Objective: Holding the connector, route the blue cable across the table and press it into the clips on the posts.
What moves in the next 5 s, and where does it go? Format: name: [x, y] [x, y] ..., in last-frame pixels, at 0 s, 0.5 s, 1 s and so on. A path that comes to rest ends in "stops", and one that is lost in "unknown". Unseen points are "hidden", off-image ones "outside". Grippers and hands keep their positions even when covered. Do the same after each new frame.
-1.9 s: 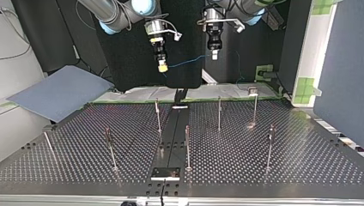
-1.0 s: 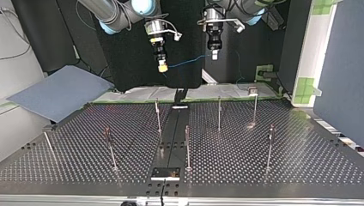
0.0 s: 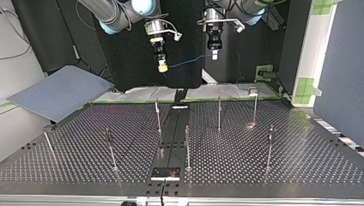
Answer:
robot's right gripper: [164, 68] [164, 68] [164, 68] [164, 68] [164, 68] [164, 68] [164, 68] [164, 68] [167, 61] [166, 58] [171, 68]

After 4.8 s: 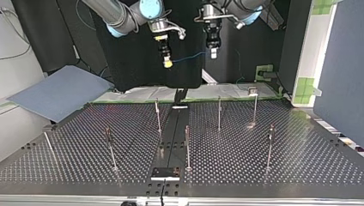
blue cable with connector: [210, 54] [217, 65] [226, 75] [234, 83] [241, 92] [249, 101] [254, 110] [259, 118] [260, 122] stops
robot's left gripper: [214, 57] [232, 68] [252, 79] [263, 88] [269, 97] [280, 109] [289, 121] [294, 130] [298, 137] [295, 144] [294, 147]
robot's right gripper: [168, 63] [176, 78] [189, 87] [198, 94] [201, 105] [208, 113] [214, 118] [217, 123] [219, 127] [217, 133] [211, 136]

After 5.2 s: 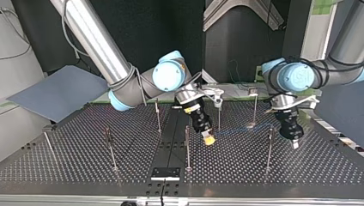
blue cable with connector: [260, 125] [262, 126] [262, 130] [262, 133] [263, 131] [264, 129] [263, 128] stops
robot's left gripper: [297, 148] [307, 155] [314, 155] [315, 153] [318, 140] [313, 128] [301, 121] [287, 115] [276, 120] [266, 126] [258, 125]
robot's right gripper: [210, 137] [211, 139] [208, 145] [205, 147] [209, 144] [214, 138] [214, 132] [212, 133] [210, 134] stops

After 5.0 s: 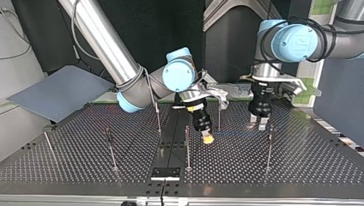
blue cable with connector: [260, 127] [260, 128] [259, 129] [259, 128] [256, 121] [252, 114] [249, 106] [249, 106] [249, 106] [248, 107] [247, 111]
robot's left gripper: [258, 125] [253, 133] [250, 141] [250, 142] [244, 127] [242, 114] [238, 100] [237, 98] [236, 101] [233, 103] [237, 115]
robot's right gripper: [208, 135] [209, 135] [209, 135] [208, 135] [208, 133] [204, 118] [200, 107] [200, 99] [199, 97] [197, 103] [192, 107]

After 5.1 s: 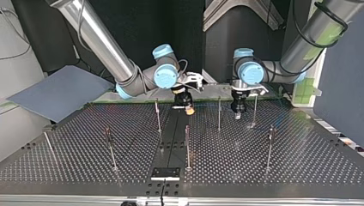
robot's left gripper: [238, 118] [240, 123] [239, 119] [235, 105] [233, 103] [222, 98] [213, 99] [208, 103] [206, 107] [204, 109] [204, 111]
robot's right gripper: [190, 108] [186, 110] [184, 111] [182, 112] [181, 112] [180, 112] [177, 114] stops

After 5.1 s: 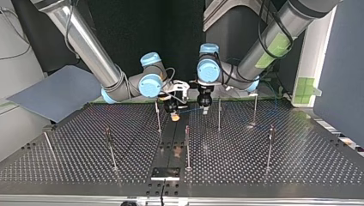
blue cable with connector: [240, 110] [239, 111] [239, 111] [236, 112] [232, 112] [230, 112] [230, 113] [229, 117] [229, 121] [224, 127] [222, 126]
robot's left gripper: [204, 111] [203, 112] [203, 113] [207, 119] [211, 126] [206, 129] [206, 131] [210, 140] [211, 146] [215, 156] [210, 150]
robot's right gripper: [176, 114] [177, 114] [173, 121] [169, 123] [160, 123] [157, 123] [157, 123] [154, 129] [152, 132] [142, 136] [140, 137]

